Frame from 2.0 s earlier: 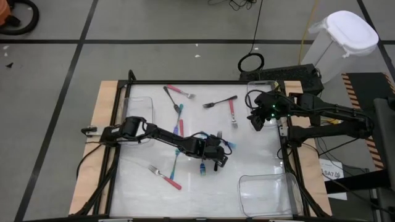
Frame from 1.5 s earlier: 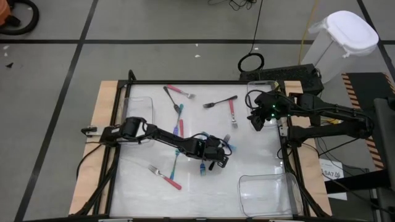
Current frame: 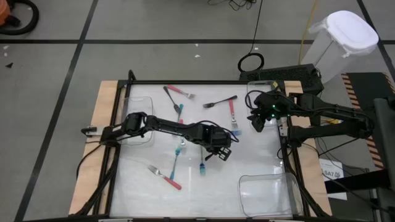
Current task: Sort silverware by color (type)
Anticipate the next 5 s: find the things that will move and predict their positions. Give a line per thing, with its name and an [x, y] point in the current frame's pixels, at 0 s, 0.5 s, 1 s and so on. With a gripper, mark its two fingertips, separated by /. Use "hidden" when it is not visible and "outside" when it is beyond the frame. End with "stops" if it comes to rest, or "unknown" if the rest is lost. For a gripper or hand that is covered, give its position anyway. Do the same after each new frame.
black fork: [220, 147] [219, 149] [219, 150] [218, 153] [218, 154] [218, 154] [218, 154] [219, 153] [221, 149] [222, 140] [224, 123]
robot's left gripper: [218, 149]/[218, 149] [218, 150]/[218, 150] [218, 152]/[218, 152] [218, 154]/[218, 154] [218, 155]/[218, 155] [218, 155]/[218, 155] [218, 156]/[218, 156] [218, 155]/[218, 155] [217, 145]/[220, 150] [210, 136]/[212, 142] [206, 115]/[208, 122]
robot's right gripper: [247, 118]/[250, 113] [247, 125]/[248, 120] [243, 138]/[243, 132] [239, 146]/[238, 138] [233, 150]/[231, 142] [232, 153]/[231, 146] [230, 151]/[229, 148] [231, 150]/[231, 150] [234, 148]/[234, 148] [235, 145]/[235, 145] [230, 132]/[230, 131]

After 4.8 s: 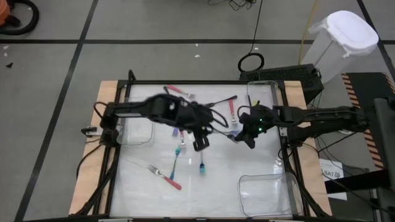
black fork: [223, 133] [226, 107] [228, 80] [229, 68] [230, 65] [230, 62] [230, 61] [231, 62] [231, 62] [229, 63] [228, 75]
robot's left gripper: [208, 126]/[210, 133] [200, 102]/[201, 109] [202, 75]/[204, 81] [212, 61]/[214, 68] [221, 62]/[225, 73] [229, 62]/[233, 73] [231, 66]/[234, 73] [232, 68]/[233, 71] [232, 69]/[233, 71] [232, 73]/[232, 73] [227, 83]/[227, 83]
robot's right gripper: [234, 140]/[234, 140] [227, 119]/[227, 119] [227, 94]/[227, 94] [229, 79]/[229, 79] [230, 76]/[230, 76] [227, 81]/[227, 81] [227, 80]/[227, 80] [227, 80]/[227, 80] [227, 81]/[227, 81] [227, 81]/[227, 79] [231, 85]/[230, 81]

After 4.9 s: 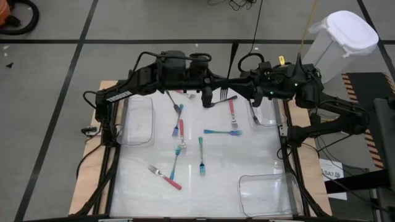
black fork: [229, 72] [227, 88] [229, 101] [231, 105] [232, 105] [231, 105] [231, 106] [239, 104] [248, 98] [256, 94] [257, 96]
robot's left gripper: [229, 80]/[229, 80] [226, 96]/[226, 96] [226, 107]/[226, 107] [231, 112]/[231, 112] [231, 109]/[231, 109] [231, 108]/[231, 108] [227, 106]/[229, 111] [218, 107]/[220, 112] [218, 115]/[219, 121] [217, 123]/[218, 130] [218, 110]/[219, 117]
robot's right gripper: [229, 85]/[228, 81] [242, 79]/[241, 75] [246, 79]/[244, 74] [246, 82]/[244, 77] [244, 83]/[243, 81] [243, 82]/[243, 82] [243, 83]/[243, 83] [249, 79]/[249, 79] [249, 75]/[249, 75] [254, 73]/[254, 73] [256, 78]/[256, 78]

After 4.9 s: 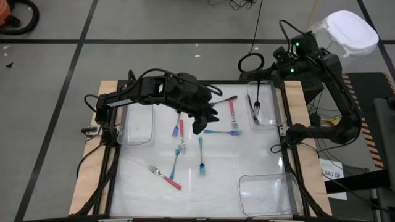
black fork: [258, 96] [256, 98] [262, 98] [265, 99] [264, 103] [260, 106] [254, 107] [253, 110] stops
robot's left gripper: [218, 114]/[219, 120] [216, 98]/[218, 104] [216, 97]/[218, 103] [216, 97]/[218, 103] [216, 98]/[218, 104] [216, 98]/[218, 104] [216, 98]/[218, 104] [216, 99]/[218, 104] [210, 93]/[212, 99] [209, 93]/[211, 99] [208, 81]/[210, 86]
robot's right gripper: [256, 76]/[256, 76] [255, 78]/[255, 78] [261, 79]/[261, 79] [263, 80]/[263, 80] [262, 88]/[262, 88] [260, 89]/[260, 89] [258, 91]/[258, 91] [257, 92]/[259, 91] [255, 93]/[257, 92] [248, 91]/[250, 91] [243, 83]/[245, 81]

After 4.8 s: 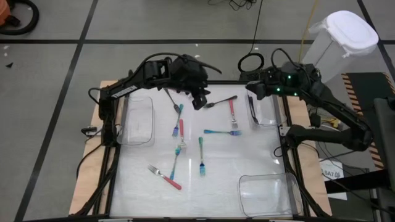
robot's left gripper: [207, 86]/[210, 92] [210, 81]/[213, 86] [212, 89]/[215, 94] [209, 94]/[213, 101] [211, 92]/[216, 102] [216, 96]/[221, 105] [217, 96]/[222, 106] [219, 104]/[225, 114] [212, 97]/[219, 106] [204, 81]/[210, 89] [191, 72]/[197, 77]
robot's right gripper: [245, 87]/[246, 86] [242, 82]/[243, 80] [242, 82]/[243, 80] [242, 82]/[244, 81] [244, 81]/[245, 80] [244, 83]/[245, 82] [244, 83]/[245, 82] [244, 83]/[245, 82] [243, 83]/[244, 82] [225, 88]/[226, 86] [219, 99]/[220, 97]

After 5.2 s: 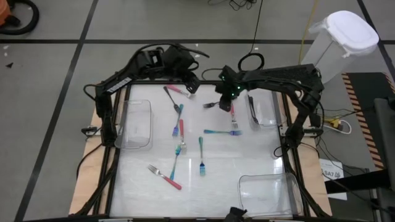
black fork: [220, 102] [220, 102] [221, 104] [222, 106] [224, 102] [227, 91] [229, 78] [229, 63] [230, 47] [231, 45] [231, 44]
robot's left gripper: [191, 74]/[197, 79] [193, 78]/[199, 83] [194, 79]/[199, 84] [194, 81]/[200, 87] [192, 81]/[197, 86] [194, 74]/[199, 80] [194, 71]/[200, 78] [205, 74]/[212, 88] [211, 60]/[221, 74] [216, 65]/[225, 78] [217, 66]/[223, 73]
robot's right gripper: [219, 104]/[220, 99] [219, 107]/[219, 100] [218, 109]/[218, 102] [219, 108]/[219, 107] [218, 102]/[218, 101] [222, 87]/[222, 87] [223, 78]/[223, 78] [223, 58]/[223, 58] [230, 42]/[230, 42] stops

